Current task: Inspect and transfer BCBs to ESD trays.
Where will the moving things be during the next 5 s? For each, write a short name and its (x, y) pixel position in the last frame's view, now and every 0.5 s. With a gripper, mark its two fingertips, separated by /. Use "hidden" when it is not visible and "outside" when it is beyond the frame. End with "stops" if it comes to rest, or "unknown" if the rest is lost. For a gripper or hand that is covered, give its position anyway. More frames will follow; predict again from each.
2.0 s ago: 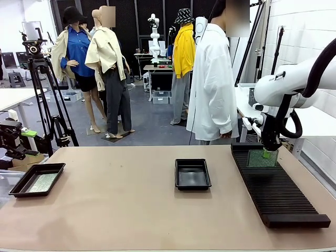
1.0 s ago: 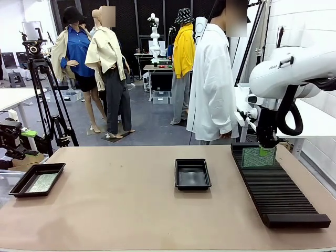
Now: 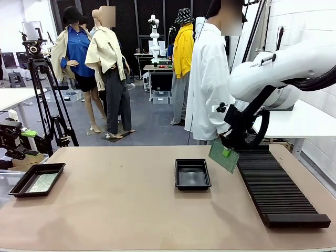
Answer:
green circuit board: (224, 156) (200, 150) (190, 156) (185, 159) (186, 163) (187, 167) (187, 169) (187, 170) (189, 170) (190, 173) (191, 173)
robot's right gripper: (227, 155)/(226, 155) (201, 149)/(201, 149) (191, 156)/(190, 156) (186, 159)/(185, 159) (188, 162)/(188, 162) (189, 167)/(189, 167) (190, 169)/(189, 169) (190, 169)/(189, 169) (190, 169)/(190, 169) (193, 174)/(192, 174) (197, 173)/(188, 167)

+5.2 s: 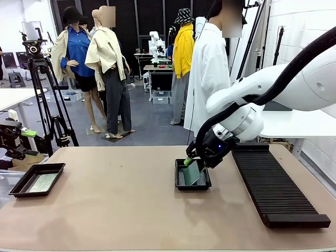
robot's left gripper: (36, 136)/(38, 154) (36, 136)/(38, 154) (36, 136)/(38, 154) (36, 136)/(38, 154) (36, 136)/(38, 154) (42, 138)/(43, 156) (64, 131)/(61, 150) (101, 127)/(92, 145) (129, 132)/(116, 147) (157, 143)/(140, 154) (171, 151)/(152, 159)
robot's right gripper: (199, 171)/(186, 164) (205, 169)/(186, 162) (206, 170)/(186, 163) (206, 170)/(186, 163) (206, 170)/(186, 163) (207, 167)/(188, 160) (225, 155)/(208, 144) (252, 152)/(241, 135) (275, 154)/(269, 135) (282, 160)/(277, 140) (282, 161)/(278, 140)

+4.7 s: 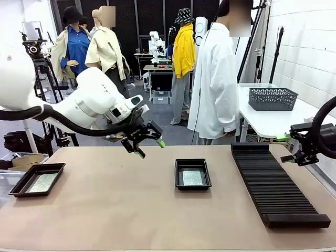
robot's left gripper: (163, 147)/(145, 156) (176, 155)/(156, 162) (180, 164)/(160, 169) (187, 166)/(167, 171) (188, 166)/(169, 169) (189, 165)/(171, 169) (190, 165)/(171, 170) (190, 166)/(171, 170) (190, 166)/(171, 170) (189, 167)/(171, 170) (186, 169)/(174, 171)

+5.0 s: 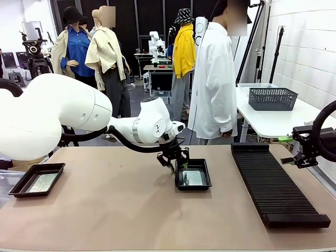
green circuit board: (192, 178) (192, 179) (193, 179) (193, 179) (189, 178) (179, 177) (165, 180) (148, 181) (134, 183) (119, 185) (104, 187)
black plastic tray: (192, 174) (192, 175) (192, 175) (192, 175) (188, 174) (178, 173) (163, 176) (146, 177) (130, 179) (114, 181) (99, 183)
robot's left gripper: (186, 169)/(174, 171) (182, 170)/(178, 171) (180, 170)/(179, 170) (180, 171)/(180, 171) (177, 170)/(176, 170) (166, 169)/(165, 169) (152, 171)/(151, 171) (135, 171)/(134, 171) (120, 173)/(119, 173) (104, 175)/(104, 176) (89, 178)/(89, 179)

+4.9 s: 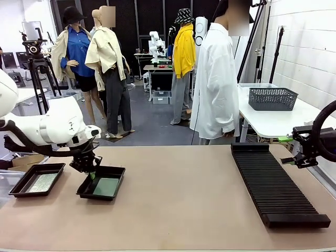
green circuit board: (106, 187) (95, 188) (88, 189) (87, 188) (86, 185) stops
black plastic tray: (101, 183) (91, 184) (83, 184) (82, 183) (81, 181) stops
robot's left gripper: (92, 178)/(92, 178) (79, 179)/(79, 179) (75, 180)/(74, 180) (74, 179)/(73, 179) (73, 177)/(72, 177) (73, 175)/(72, 175) (74, 174)/(73, 174) (79, 170)/(70, 173) (83, 162)/(66, 167) (83, 158)/(65, 165) (83, 159)/(65, 166)

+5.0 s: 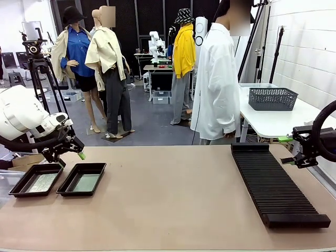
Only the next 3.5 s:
robot's left gripper: (83, 159)/(65, 166) (83, 159)/(65, 166) (83, 159)/(65, 166) (83, 159)/(65, 166) (78, 137)/(64, 152) (48, 118)/(44, 138) (36, 124)/(37, 145) (30, 131)/(34, 153)

